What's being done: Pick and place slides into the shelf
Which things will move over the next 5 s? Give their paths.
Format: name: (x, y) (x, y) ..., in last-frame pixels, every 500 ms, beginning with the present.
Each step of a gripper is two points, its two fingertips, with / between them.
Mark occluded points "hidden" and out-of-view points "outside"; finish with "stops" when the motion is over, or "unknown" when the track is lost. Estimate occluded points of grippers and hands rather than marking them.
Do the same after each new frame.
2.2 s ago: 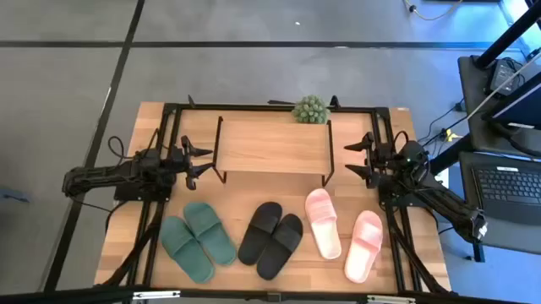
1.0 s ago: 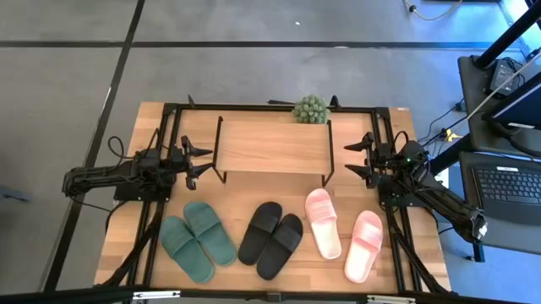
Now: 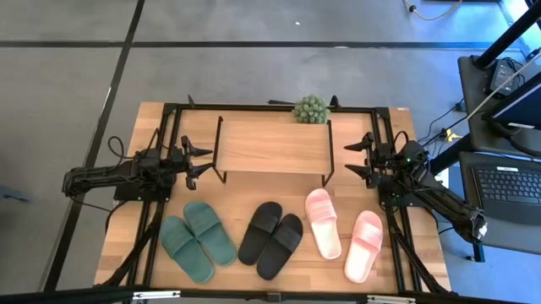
robot's right gripper: (345, 165)/(344, 148) (345, 165)/(344, 148) (345, 165)/(344, 148) (345, 165)/(344, 148) (345, 165)/(344, 148) (345, 165)/(344, 148) (345, 164)/(343, 149) (361, 158)/(359, 140) (367, 157)/(363, 138) (343, 166)/(336, 148) (346, 221)/(348, 210)

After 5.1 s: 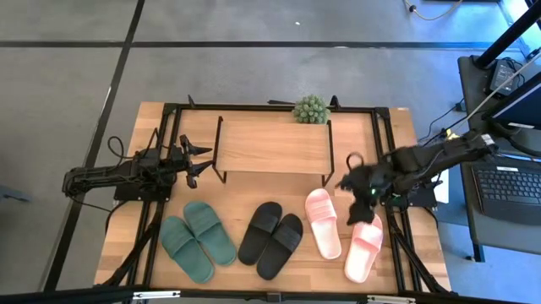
pink slide: (363, 246) (363, 246) (363, 246) (363, 246) (363, 246) (363, 246) (363, 246) (362, 246) (359, 251) (351, 259) (318, 246)
robot's right gripper: (348, 228)/(352, 217) (360, 256)/(373, 245) (359, 238)/(370, 224) (360, 245)/(369, 230) (363, 245)/(371, 230) (365, 241)/(372, 229) (368, 237)/(371, 231) (372, 234)/(372, 234) (368, 238)/(368, 238) (358, 244)/(358, 244) (320, 226)/(320, 225)

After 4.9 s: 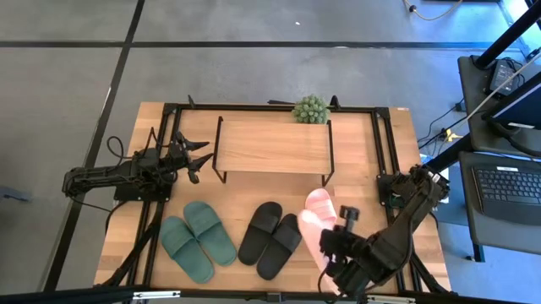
pink slide: (322, 253) (300, 186) (295, 133) (299, 135) (305, 140) stops
robot's right gripper: (324, 230)/(324, 230) (298, 164)/(298, 164) (300, 113)/(300, 113) (303, 121)/(303, 121) (307, 127)/(307, 127) (307, 128)/(307, 128) (306, 133)/(308, 128) (305, 136)/(308, 126) (305, 139)/(309, 126) (304, 141)/(308, 128) (304, 144)/(307, 131)

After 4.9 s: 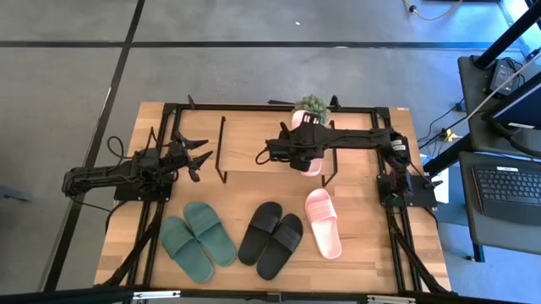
pink slide: (323, 223) (323, 223) (323, 223) (323, 223) (323, 223) (323, 223) (323, 223) (323, 222) (326, 233) (317, 227) (289, 183)
robot's left gripper: (209, 141)/(213, 151) (209, 141)/(213, 151) (209, 142)/(213, 151) (209, 142)/(213, 151) (209, 142)/(213, 152) (214, 152)/(215, 163) stops
robot's right gripper: (304, 143)/(307, 131) (301, 170)/(304, 156) (315, 225)/(312, 210) (326, 233)/(327, 219) (329, 217)/(330, 205) (329, 216)/(330, 204) (326, 218)/(327, 207) (328, 210)/(329, 205) (327, 213)/(328, 213) (318, 239)/(318, 239) (284, 175)/(284, 175)

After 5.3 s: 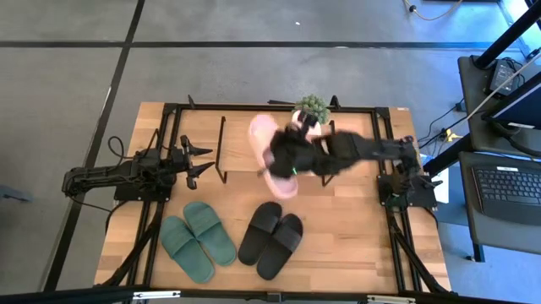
pink slide: (272, 156) (274, 148) (276, 139) (276, 139) (279, 143) stops
robot's right gripper: (279, 131)/(279, 131) (279, 118)/(279, 118) (284, 121)/(284, 121) (284, 122)/(284, 122) (286, 125)/(286, 125) (287, 128)/(287, 128) stops

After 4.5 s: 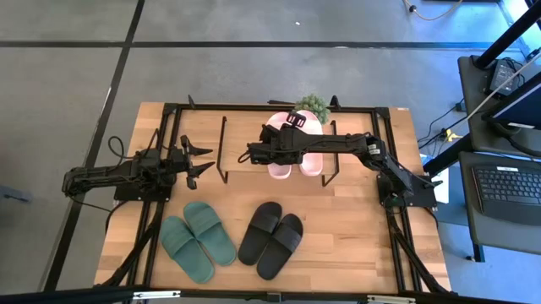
robot's right gripper: (286, 129)/(288, 127) (286, 130)/(288, 126) (285, 134)/(289, 127) (285, 137)/(288, 130) (283, 141)/(287, 133) (281, 167)/(284, 158) (292, 211)/(294, 201) (296, 232)/(299, 222) (277, 260)/(276, 249) (272, 273)/(270, 263) (272, 267)/(271, 256)

